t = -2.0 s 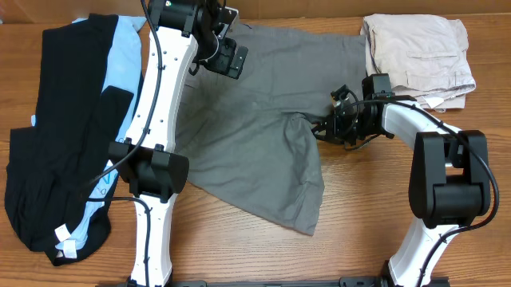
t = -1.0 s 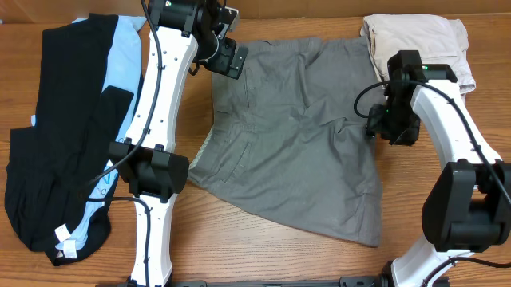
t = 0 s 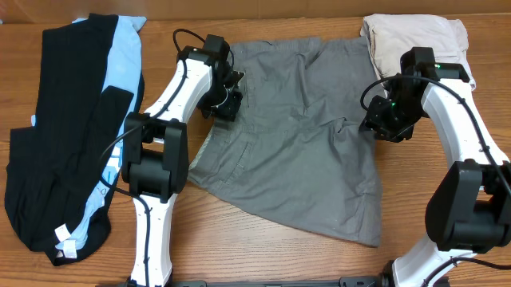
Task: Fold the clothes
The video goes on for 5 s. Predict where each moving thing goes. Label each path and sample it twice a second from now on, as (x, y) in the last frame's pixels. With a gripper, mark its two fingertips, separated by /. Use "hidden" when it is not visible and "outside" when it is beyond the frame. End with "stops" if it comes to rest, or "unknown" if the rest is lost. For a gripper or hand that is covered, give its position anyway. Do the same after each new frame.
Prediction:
grey shorts: (295, 137) (273, 132) (254, 130) (240, 132) stops
robot's left gripper: (229, 116)/(233, 117) (201, 112)/(203, 112) (176, 122)/(182, 121) (127, 92)/(164, 87) (115, 45)/(168, 45) (103, 173)/(144, 142) (133, 195)/(149, 166) (147, 192)/(155, 178) (150, 183)/(153, 178) stops
robot's right gripper: (360, 130)/(374, 136) (358, 129)/(373, 135) (355, 122)/(374, 131) (368, 89)/(399, 102) (390, 120)/(430, 137) (336, 149)/(375, 169) (308, 176)/(343, 192) (288, 206)/(319, 220) (293, 223)/(322, 239) (300, 237)/(314, 245) (315, 233)/(315, 233)

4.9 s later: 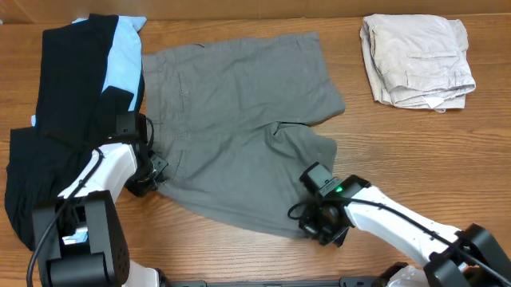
grey shorts: (241, 133) (243, 121) (242, 125) (243, 125) (245, 121) (244, 112) (242, 106) (241, 104) (240, 104) (240, 104) (254, 107)
robot's left gripper: (152, 181)/(152, 181) (151, 171)/(152, 171) (140, 165)/(140, 165) (138, 166)/(138, 166) (143, 135)/(143, 135) (143, 97)/(143, 97) (139, 89)/(150, 78) (131, 96)/(161, 76) (138, 110)/(173, 96) (140, 112)/(175, 99) (143, 111)/(177, 100)
robot's right gripper: (311, 238)/(311, 239) (329, 215)/(329, 215) (348, 203)/(349, 203) (347, 151)/(347, 151) (330, 92)/(330, 92) (320, 75)/(320, 75) (316, 72)/(325, 74) (317, 75)/(349, 84) (312, 103)/(312, 103) (307, 124)/(307, 124) (332, 131)/(332, 131)

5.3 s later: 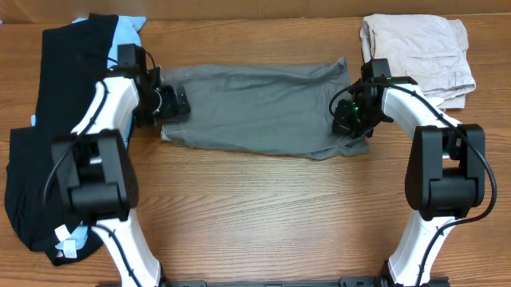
grey shorts: (263, 109) (266, 111) (266, 115) (254, 121) (233, 128) (250, 132) (269, 135) (273, 139) stops
robot's left gripper: (160, 118)/(191, 108) (169, 111)/(192, 103) (186, 103)/(187, 102) (165, 107)/(166, 107) (160, 91)/(160, 91) (206, 93)/(207, 93) (276, 101)/(277, 101) (273, 107)/(308, 114) (219, 40)/(261, 38) (159, 38)/(200, 29) (159, 40)/(200, 31)
robot's right gripper: (335, 131)/(335, 131) (336, 133)/(336, 133) (339, 131)/(345, 133) (334, 112)/(337, 113) (316, 126)/(316, 126) (314, 137)/(314, 137) (314, 137)/(314, 137) (318, 134)/(318, 134) (319, 107)/(331, 112) (292, 143)/(310, 143) (304, 167)/(322, 167)

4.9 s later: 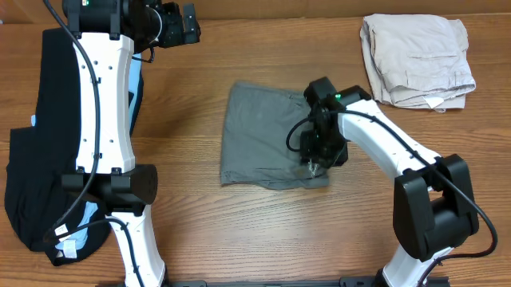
grey shorts: (274, 136) (274, 136) (274, 136) (270, 136) (259, 134) (299, 99) (340, 70) (378, 44) (415, 19) (419, 11) (422, 3)
robot's right gripper: (304, 166)/(322, 167) (309, 141)/(334, 145) (302, 141)/(326, 146) (295, 143)/(308, 145) (290, 139)/(291, 139) (314, 92)/(314, 92) (376, 34)/(377, 34) outside (434, 11)/(435, 11) (444, 24)/(444, 24) outside

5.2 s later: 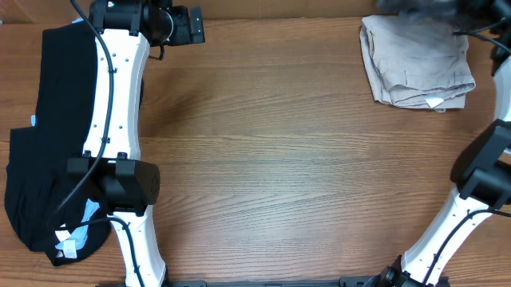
grey shorts: (423, 0) (421, 16) (420, 31) (419, 43) (415, 45) (416, 48) (416, 49) (414, 51) (416, 52) stops
robot's right gripper: outside (428, 39)/(429, 39) (430, 81)/(438, 96) (454, 35)/(469, 49) (411, 27)/(441, 37) (415, 53)/(445, 68) (428, 55)/(438, 62) (399, 76)/(401, 77) (405, 60)/(416, 66) (421, 22)/(465, 33) (421, 26)/(467, 34)

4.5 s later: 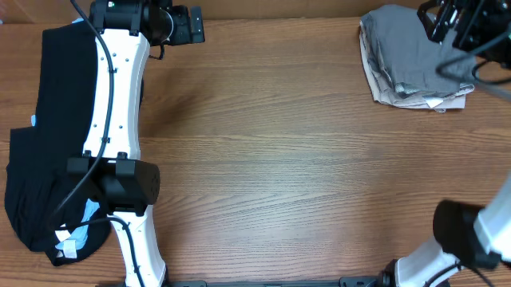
robot's left gripper: (162, 36)/(202, 29) (162, 36)/(202, 29) (162, 36)/(202, 29) (162, 36)/(202, 30) (162, 36)/(202, 30) (162, 36)/(202, 30) (162, 36)/(202, 30) (161, 36)/(201, 29) (128, 45)/(176, 40) (137, 129)/(181, 130) (136, 161)/(178, 162)
robot's right gripper: (421, 22)/(465, 33) (421, 26)/(467, 34) (395, 37)/(451, 30) (376, 126)/(425, 116) (358, 164)/(399, 154) (356, 168)/(395, 161) stops

